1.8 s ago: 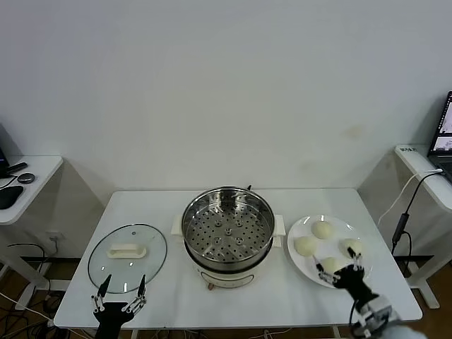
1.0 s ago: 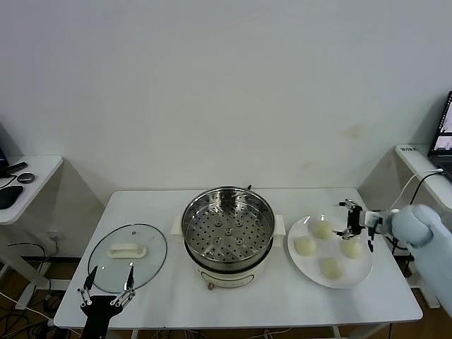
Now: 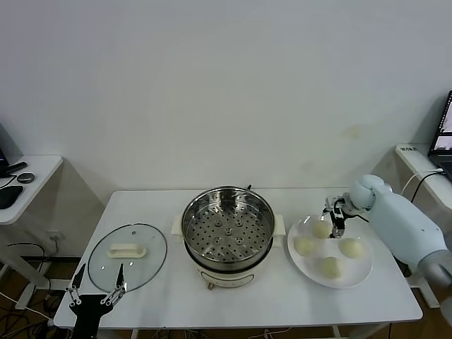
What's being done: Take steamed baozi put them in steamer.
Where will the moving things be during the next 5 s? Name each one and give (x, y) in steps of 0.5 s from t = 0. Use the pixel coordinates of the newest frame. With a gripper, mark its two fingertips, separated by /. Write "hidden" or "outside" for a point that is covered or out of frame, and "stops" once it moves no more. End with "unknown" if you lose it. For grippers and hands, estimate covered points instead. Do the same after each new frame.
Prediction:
white baozi: (323, 230) (321, 229) (323, 226) (291, 210) (259, 193) (234, 196) (226, 206) (225, 209) stops
robot's left gripper: (84, 264)/(121, 265) (82, 265)/(119, 265) (82, 265)/(119, 265) (82, 261)/(119, 261) (74, 258)/(112, 257) (65, 258)/(105, 256) (65, 260)/(104, 257) (63, 260)/(102, 256) (63, 254)/(103, 251) (65, 251)/(104, 249) (61, 255)/(101, 252)
robot's right gripper: (322, 217)/(327, 238) (318, 220)/(323, 237) (321, 219)/(325, 231) (305, 185)/(311, 198) (249, 177)/(260, 190) (220, 199)/(235, 205) (218, 208)/(234, 210) (213, 203)/(238, 208) (260, 179)/(283, 196) (312, 206)/(326, 229) (312, 223)/(323, 247)

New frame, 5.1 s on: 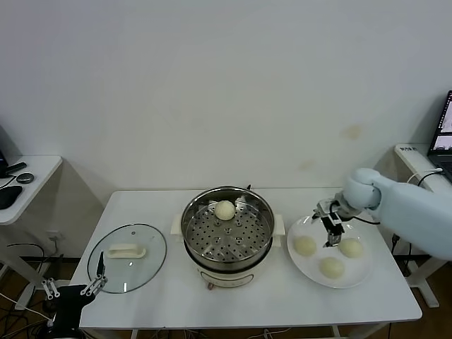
white baozi: (305, 246) (305, 246) (304, 245) (309, 236) (286, 214) (258, 196) (232, 210) (206, 223) (201, 226) stops
robot's left gripper: (60, 255)/(100, 253) (60, 256)/(100, 254) (60, 257)/(100, 254) (60, 253)/(100, 251) (67, 245)/(106, 244) (63, 242)/(103, 240) (58, 243)/(99, 240) (56, 243)/(98, 240) (57, 241)/(98, 239) (66, 242)/(105, 240) (64, 244)/(104, 243)
robot's right gripper: (310, 225)/(320, 248) (302, 231)/(311, 254) (302, 236)/(308, 252) (309, 229)/(313, 241) (297, 192)/(301, 204) (244, 191)/(247, 204) (211, 209)/(212, 221) (199, 220)/(200, 234) (220, 198)/(226, 224) (300, 201)/(313, 227) (329, 229)/(343, 255)

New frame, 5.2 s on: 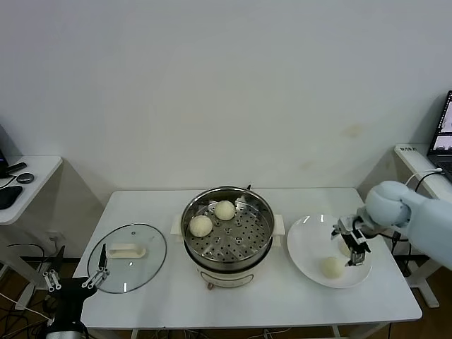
white baozi: (331, 267) (331, 267) (331, 266) (332, 253) (312, 220) (271, 207) (239, 231) (222, 244) stops
robot's left gripper: (62, 247)/(103, 245) (59, 249)/(100, 246) (58, 249)/(98, 247) (58, 248)/(99, 245) (57, 241)/(98, 240) (53, 242)/(95, 240) (46, 244)/(89, 240) (45, 245)/(87, 241) (46, 241)/(89, 238) (59, 238)/(100, 236) (61, 241)/(101, 239)
robot's right gripper: (332, 242)/(345, 267) (332, 254)/(342, 278) (327, 256)/(334, 275) (332, 254)/(336, 264) (315, 206)/(320, 216) (244, 205)/(254, 215) (217, 238)/(230, 242) (213, 244)/(232, 246) (224, 217)/(251, 227) (298, 197)/(313, 222) (344, 214)/(354, 239)

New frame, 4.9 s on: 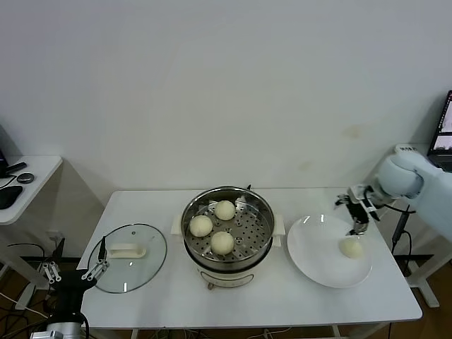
white baozi: (351, 247) (351, 247) (351, 247) (352, 246) (349, 232) (297, 196) (252, 210) (248, 219) (246, 223) stops
robot's left gripper: (62, 239)/(102, 238) (57, 243)/(97, 241) (55, 245)/(96, 243) (54, 245)/(95, 243) (55, 242)/(96, 240) (61, 238)/(102, 237) (59, 238)/(100, 236) (54, 238)/(95, 236) (51, 238)/(92, 236) (51, 237)/(93, 235) (55, 243)/(95, 240)
robot's right gripper: (336, 210)/(346, 235) (353, 225)/(362, 249) (350, 235)/(358, 258) (349, 240)/(354, 254) (347, 227)/(350, 237) (295, 191)/(297, 203) (253, 205)/(255, 216) (244, 216)/(246, 226) (245, 207)/(248, 231) (249, 196)/(249, 223) (256, 179)/(243, 205)

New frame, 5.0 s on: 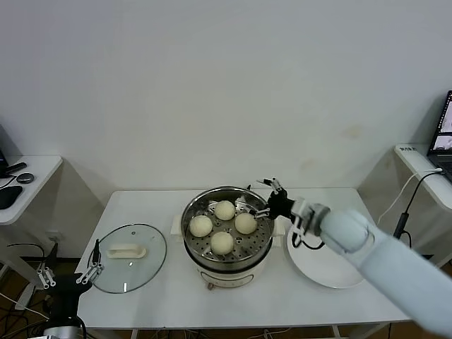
glass lid with cream handle: (127, 258) (127, 258) (127, 258) (127, 258) (128, 257) (130, 253) (131, 251) (131, 251) (131, 251) (131, 252) (122, 250)
robot's left gripper: (55, 243)/(95, 240) (66, 248)/(105, 247) (73, 251)/(100, 262) (105, 244)/(114, 260) (116, 233)/(121, 249) (122, 226)/(125, 242) (126, 225)/(129, 242) (129, 223)/(131, 241) (128, 219)/(131, 236) (129, 227)/(131, 235) (124, 229)/(124, 231)
robot's right gripper: (256, 179)/(243, 205) (295, 206)/(270, 224) (368, 241)/(335, 245) (398, 259)/(362, 257) (404, 264)/(367, 261) (400, 267)/(364, 264) (395, 269)/(360, 267) (389, 270)/(354, 269) (386, 271)/(351, 270) (384, 271)/(350, 270) (381, 268)/(347, 268)

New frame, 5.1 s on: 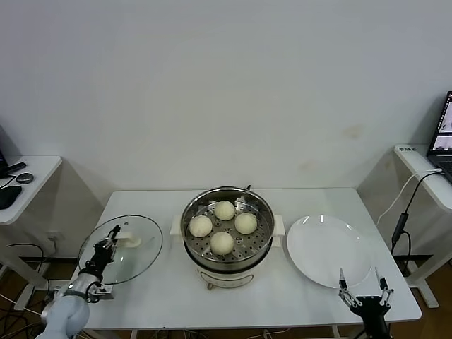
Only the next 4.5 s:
glass lid with cream handle: (120, 249) (113, 228) (155, 216) (199, 218) (226, 222) stops
robot's left gripper: (121, 227)/(121, 229) (86, 207)/(87, 209) (137, 187)/(139, 190) (199, 188)/(199, 190) (222, 193)/(223, 196) (226, 197)/(227, 199) (227, 197)/(227, 200) (223, 196)/(224, 203) (202, 205)/(220, 225) (152, 250)/(187, 257)
robot's right gripper: (380, 268)/(346, 268) (368, 265)/(335, 267) (357, 264)/(325, 267) (346, 264)/(315, 269) (343, 266)/(313, 271) (343, 267)/(313, 272) (343, 267)/(313, 273) (343, 267)/(313, 273) (341, 269)/(312, 275) (333, 270)/(304, 277)

